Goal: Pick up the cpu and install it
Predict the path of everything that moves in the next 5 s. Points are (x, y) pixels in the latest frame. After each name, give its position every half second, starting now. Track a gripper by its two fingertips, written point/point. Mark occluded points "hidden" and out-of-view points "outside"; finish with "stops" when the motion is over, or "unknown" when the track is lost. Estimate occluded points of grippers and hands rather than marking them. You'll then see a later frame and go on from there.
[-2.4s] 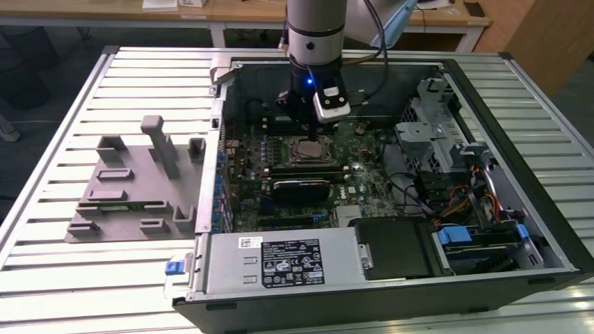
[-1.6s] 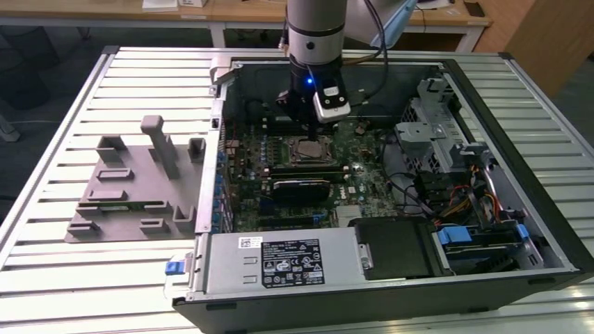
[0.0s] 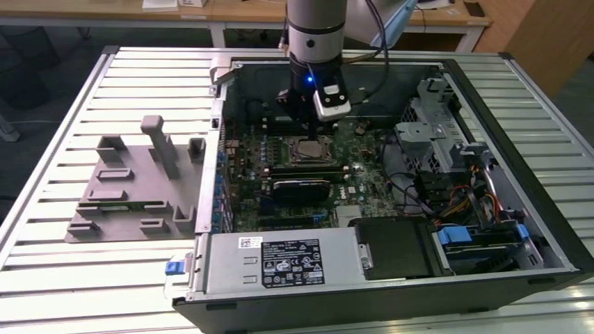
gripper: (312, 141)/(311, 141) (312, 139)/(312, 139) (312, 140)/(312, 140) (312, 144)/(312, 144) (313, 149)/(312, 149) (313, 153)/(313, 153) (312, 154)/(312, 154) (311, 155)/(310, 155) (308, 156)/(308, 156) (301, 157)/(300, 157) (297, 159)/(297, 159)

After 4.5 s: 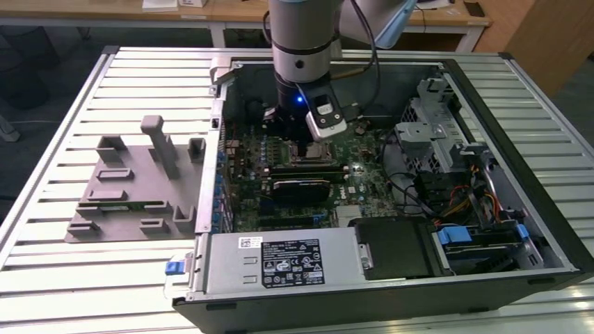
gripper: (301, 157)/(300, 157) (297, 159)/(297, 159) (298, 162)/(297, 162) (297, 163)/(297, 163) (296, 163)/(296, 163) (294, 162)/(293, 162) (293, 165)/(293, 165) stops

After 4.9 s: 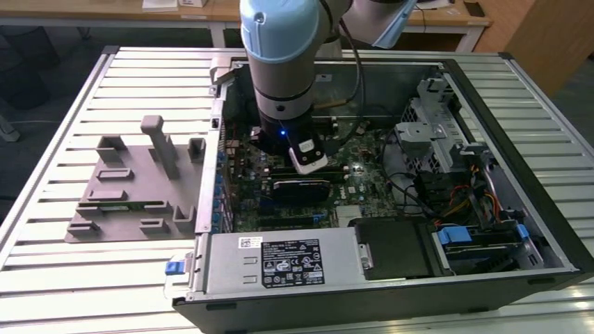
gripper: (289, 165)/(288, 165) (288, 164)/(288, 164) (288, 163)/(288, 163) (288, 164)/(288, 164) (288, 162)/(288, 162) (288, 158)/(288, 158) (289, 155)/(288, 155) (289, 156)/(288, 156) (291, 158)/(290, 158) (299, 158)/(299, 158) (308, 157)/(307, 157)

